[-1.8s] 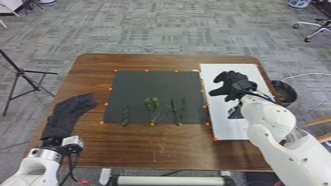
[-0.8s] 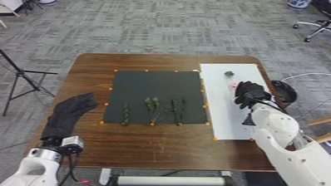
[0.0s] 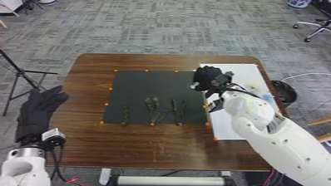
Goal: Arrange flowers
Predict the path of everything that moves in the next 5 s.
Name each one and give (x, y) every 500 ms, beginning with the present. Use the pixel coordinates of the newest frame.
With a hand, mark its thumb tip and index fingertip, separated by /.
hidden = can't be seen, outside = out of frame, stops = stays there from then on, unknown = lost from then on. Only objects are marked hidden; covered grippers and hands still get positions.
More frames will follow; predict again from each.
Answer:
white daisy flower: (195, 86) (150, 84) (117, 101) (113, 104) (116, 102) (117, 104) (117, 106) (118, 108) (120, 110) stops
left hand: (68, 97)/(62, 87) (58, 98)/(52, 90) (58, 99)/(52, 91) (58, 97)/(53, 90) (57, 95)/(53, 90) stops
right hand: (195, 88)/(194, 82) (151, 87)/(148, 80) (119, 103)/(114, 97) (116, 106)/(111, 99) (118, 104)/(114, 97) (118, 106)/(114, 99) (118, 108)/(114, 101) (117, 110)/(114, 102) (115, 113)/(114, 102) (116, 109)/(115, 96) (121, 97)/(117, 79)

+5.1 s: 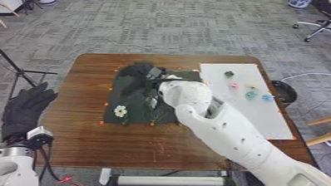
left hand: (57, 95)/(52, 90) (57, 95)/(52, 90) (57, 95)/(52, 90) (57, 95)/(52, 90) (57, 95)/(52, 90) (59, 96)/(55, 91) (66, 99)/(62, 94) (70, 98)/(66, 93) (74, 95)/(70, 91) (76, 95)/(72, 91) (71, 100)/(67, 96)
right hand: (122, 95)/(118, 75) (176, 68)/(175, 50) (221, 79)/(223, 66) (241, 90)/(243, 79) (246, 99)/(247, 90) (235, 95)/(236, 88) (206, 77)/(207, 71) (148, 80)/(146, 73) (127, 95)/(123, 89) (124, 101)/(121, 95) (123, 101)/(120, 94)

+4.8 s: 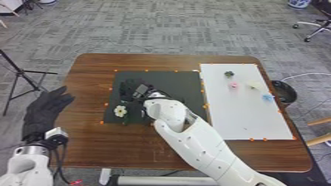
teal flower: hidden (122, 98) (125, 82) (129, 80) (125, 96) (124, 102) (125, 104) stops
left hand: (74, 98)/(70, 94) (67, 105)/(63, 100) (67, 89)/(63, 85) (72, 77)/(68, 72) (72, 75)/(69, 70) (70, 76)/(67, 72) (65, 84)/(62, 79) (62, 90)/(59, 86) (64, 92)/(61, 87) (66, 90)/(62, 87) (65, 89)/(62, 85)
right hand: (123, 100)/(121, 95) (122, 102)/(119, 93) (122, 91)/(119, 78) (125, 89)/(124, 75) (118, 104)/(120, 92) (116, 109)/(119, 97) (118, 101)/(118, 87) (137, 77)/(137, 59) (207, 56)/(212, 42) (256, 75)/(262, 66) (266, 96)/(272, 86)

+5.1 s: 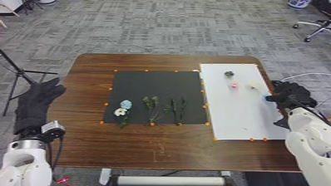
blue flower: (267, 98) (268, 101) hidden (140, 78) (133, 88) (145, 93) hidden hidden (144, 97) stops
left hand: (65, 89)/(62, 85) (66, 89)/(63, 85) (60, 92)/(56, 88) (64, 92)/(60, 88) (67, 89)/(64, 85) (69, 89)/(65, 85) (72, 91)/(68, 87) stops
right hand: (266, 98)/(272, 87) (264, 104)/(268, 97) (248, 83)/(251, 76) (172, 81)/(171, 74) (135, 90)/(132, 84) (146, 95)/(143, 88) (141, 99)/(140, 89) (171, 79)/(173, 66) (200, 66)/(203, 53) (220, 82)/(221, 73) (222, 84)/(221, 78)

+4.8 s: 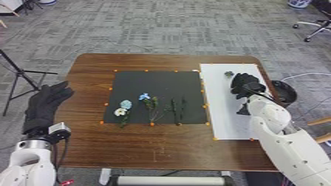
cream carnation flower: hidden hidden (253, 85) (253, 85) (253, 85) hidden hidden (253, 85) (253, 85) (253, 86) (218, 78)
right hand: (232, 92)/(232, 85) (206, 72)/(204, 66) (170, 70)/(166, 65) (158, 89)/(154, 83) (159, 97)/(156, 92) (168, 85)/(168, 77) (178, 69)/(183, 57) (219, 60)/(227, 47) (244, 80)/(251, 69) (248, 88)/(252, 81) (214, 79)/(216, 72)

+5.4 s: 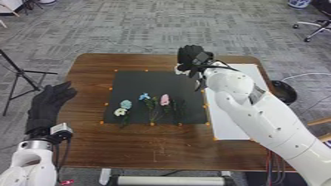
cream carnation flower: (182, 69) (179, 85) (180, 89) (180, 93) stops
left hand: (77, 92)/(73, 88) (80, 94)/(77, 89) (82, 93)/(78, 89) stops
right hand: (178, 69)/(179, 62) (175, 84)/(174, 78) (176, 89)/(176, 82) (174, 89)/(176, 80) (195, 82)/(199, 71) (225, 74)/(231, 60) (223, 78)/(227, 68) (219, 78)/(223, 69) (219, 74)/(222, 66) (222, 80)/(225, 71) (224, 83)/(226, 74)

